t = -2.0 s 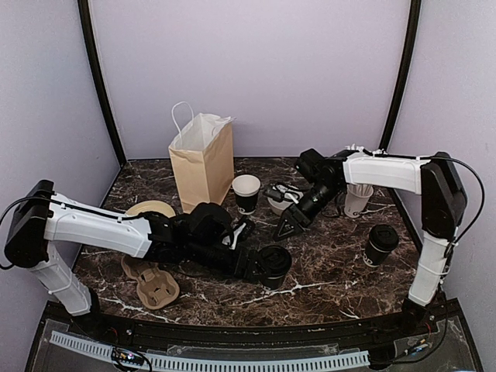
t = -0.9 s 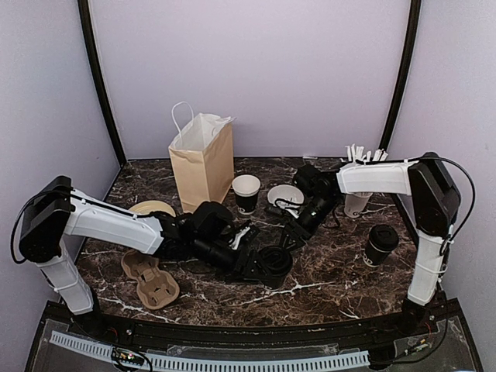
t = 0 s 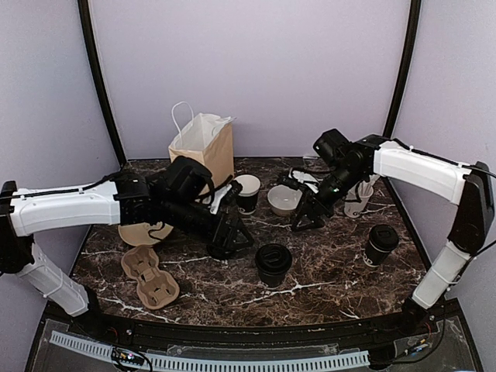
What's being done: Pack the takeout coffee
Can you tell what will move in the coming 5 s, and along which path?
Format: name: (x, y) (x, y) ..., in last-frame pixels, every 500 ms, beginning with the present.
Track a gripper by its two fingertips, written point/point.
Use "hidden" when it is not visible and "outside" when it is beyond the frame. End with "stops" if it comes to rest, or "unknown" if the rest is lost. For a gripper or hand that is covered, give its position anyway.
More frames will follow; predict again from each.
black lidded coffee cup: (273, 266) (273, 266) (271, 266) (292, 245) (315, 221) (325, 212) (323, 208) stops
brown paper bag: (202, 165) (202, 165) (202, 165) (202, 165) (202, 165) (202, 165) (202, 165) (202, 165) (198, 161) (210, 176) (228, 198)
robot's left gripper: (232, 239)/(252, 243) (191, 191)/(220, 192) (190, 198)/(219, 200) (190, 198)/(219, 200) (190, 195)/(219, 198) (190, 195)/(218, 198) (166, 129)/(198, 130) (161, 132)/(186, 129) (180, 132)/(180, 132) (176, 99)/(176, 99) (197, 129)/(197, 129)
robot's right gripper: (293, 230)/(297, 213) (282, 266)/(274, 233) (278, 270)/(270, 244) (283, 265)/(277, 241) (319, 219)/(323, 200) (324, 206)/(332, 191) (318, 201)/(331, 183) (318, 181)/(330, 162) (323, 188)/(334, 167) (323, 185)/(335, 165) (338, 162)/(357, 146)

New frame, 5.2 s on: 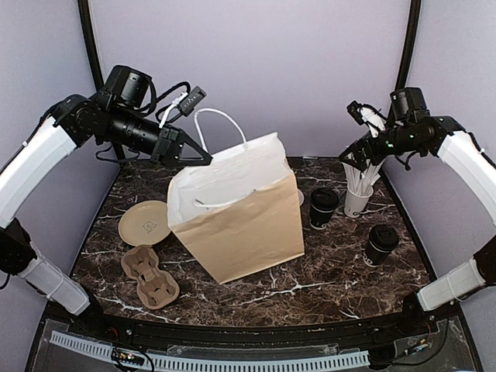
brown paper bag: (237, 209) (268, 232) (277, 231) stops
cardboard cup carrier: (150, 277) (150, 277) (150, 277) (150, 277) (150, 277) (160, 279) (164, 275) (166, 271) stops
robot's left gripper: (210, 161)/(211, 161) (249, 202)/(249, 202) (261, 189)/(265, 194) (193, 184)/(206, 189) (158, 280)/(158, 281) (187, 286)/(188, 286) (185, 259)/(186, 259) (179, 238)/(180, 238) (165, 242)/(176, 245) (159, 265)/(171, 269) (162, 266)/(172, 270)
robot's right gripper: (340, 158)/(360, 143) (340, 161)/(359, 146) (339, 166)/(357, 151) (339, 171)/(357, 155) (338, 171)/(354, 155) (338, 171)/(355, 155) (339, 176)/(355, 159) (341, 181)/(357, 164) stops

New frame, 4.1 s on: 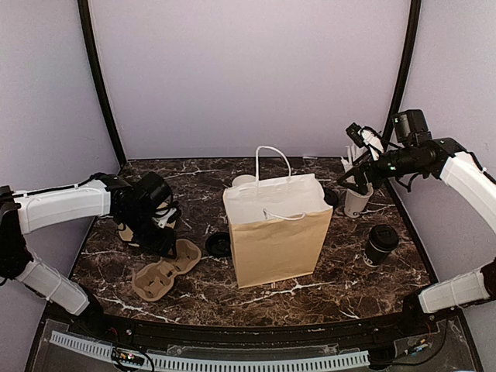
cardboard cup carrier: (167, 270) (167, 269) (167, 269) (167, 269) (167, 269) (166, 263) (170, 224) (215, 181) (261, 138) (283, 153) (285, 184)
robot's left gripper: (164, 254)/(175, 257) (162, 267)/(172, 270) (163, 265)/(173, 269) (161, 264)/(172, 269) (161, 266)/(172, 271) (161, 268)/(169, 271) (164, 228)/(172, 231) (180, 136)/(186, 137) (251, 127)/(254, 130) (277, 157)/(280, 161) (278, 181)/(282, 186)
robot's right gripper: (339, 182)/(355, 165) (338, 182)/(354, 165) (338, 182)/(353, 165) (337, 181)/(352, 165) (337, 181)/(352, 165) (337, 181)/(352, 165) (336, 174)/(349, 157) (331, 169)/(340, 150) (331, 171)/(341, 152) (333, 176)/(345, 157) (331, 195)/(342, 177)

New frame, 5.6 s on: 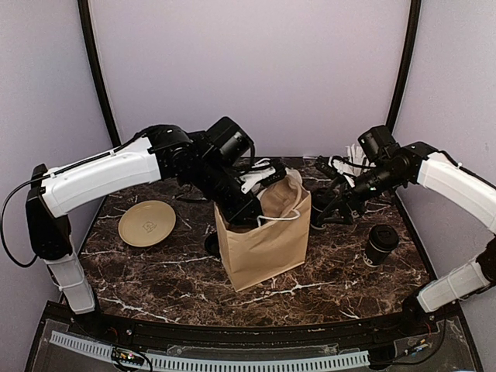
brown paper bag: (262, 232) (261, 235) (260, 240) (257, 242) (250, 243) (246, 247) stops
cardboard cup carrier: (264, 212) (262, 214) (261, 214) (260, 216) (252, 222) (248, 235) (246, 241) hidden hidden hidden hidden
robot's left gripper: (258, 218)/(262, 224) (255, 223)/(260, 229) (257, 222)/(261, 229) (254, 204)/(259, 211) (244, 222)/(249, 229) (245, 237)/(250, 244) (239, 254)/(244, 261) (241, 268)/(245, 274) (240, 273)/(244, 279) (239, 270)/(246, 280) (247, 232)/(260, 247)
robot's right gripper: (319, 220)/(325, 199) (319, 223)/(323, 202) (319, 225)/(321, 204) (321, 231)/(319, 209) (322, 238)/(317, 214) (322, 241)/(315, 216) stops

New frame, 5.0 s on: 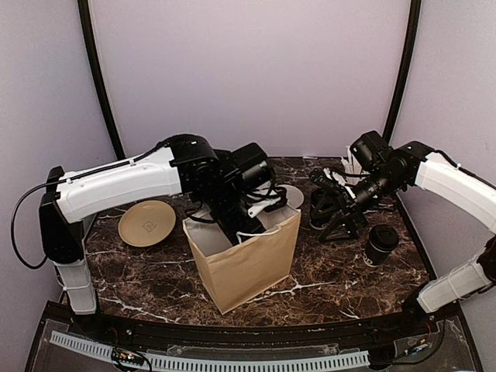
brown paper bag: (243, 247) (244, 246) (244, 246) (244, 245) (244, 234) (244, 233) (245, 235) stops
robot's left gripper: (246, 236)/(258, 251) (248, 186)/(260, 200) (198, 156)/(218, 173) (220, 176)/(220, 176) (238, 175)/(239, 175) (244, 192)/(245, 192) (250, 201)/(250, 202) (251, 204)/(251, 204) (251, 204)/(251, 204) (250, 204)/(251, 204) (252, 200)/(253, 200)
robot's right gripper: (320, 240)/(314, 217) (319, 240)/(312, 217) (319, 232)/(313, 209) (319, 233)/(314, 210) (337, 217)/(340, 196) (375, 250)/(381, 222) (387, 247)/(393, 220) (385, 244)/(390, 220) (383, 244)/(387, 222) (384, 245)/(388, 225) (382, 227)/(385, 204)

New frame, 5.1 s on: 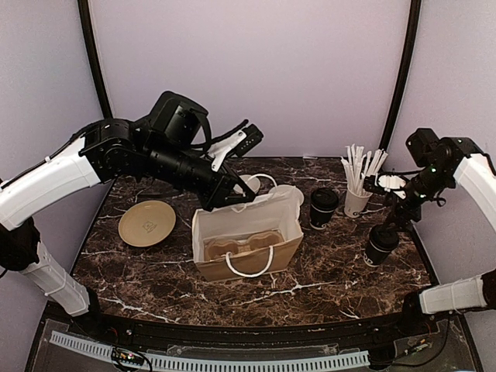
brown paper bag: (248, 236) (256, 249) (276, 235) (288, 227) (289, 229) (289, 228) (288, 226) (286, 226) (276, 229) (271, 230) (270, 229)
cardboard cup carrier: (244, 250) (250, 270) (268, 250) (281, 239) (284, 242) (283, 242) (283, 242) (283, 242) hidden hidden hidden
black lidded coffee cup: (381, 245) (381, 245) (381, 245) (381, 245) (381, 235) (375, 200) (357, 167) (329, 189) (310, 201) (295, 214) (290, 221)
robot's left gripper: (253, 198)/(254, 198) (272, 193)/(272, 194) (276, 167)/(277, 168) (287, 180)/(287, 180) (288, 181)/(288, 182) (286, 179)/(286, 179) (286, 176)/(287, 177) (285, 173)/(285, 173) (284, 167)/(284, 168) (282, 173)/(283, 173) (290, 165)/(291, 166)
robot's right gripper: (383, 231)/(386, 205) (387, 242)/(393, 217) (384, 244)/(389, 221) (384, 246)/(388, 226) (385, 243)/(389, 225) (394, 204)/(399, 178) (389, 174)/(385, 144) (359, 194)/(350, 163) (315, 199)/(309, 167) (313, 220)/(303, 187) (308, 238)/(295, 204)

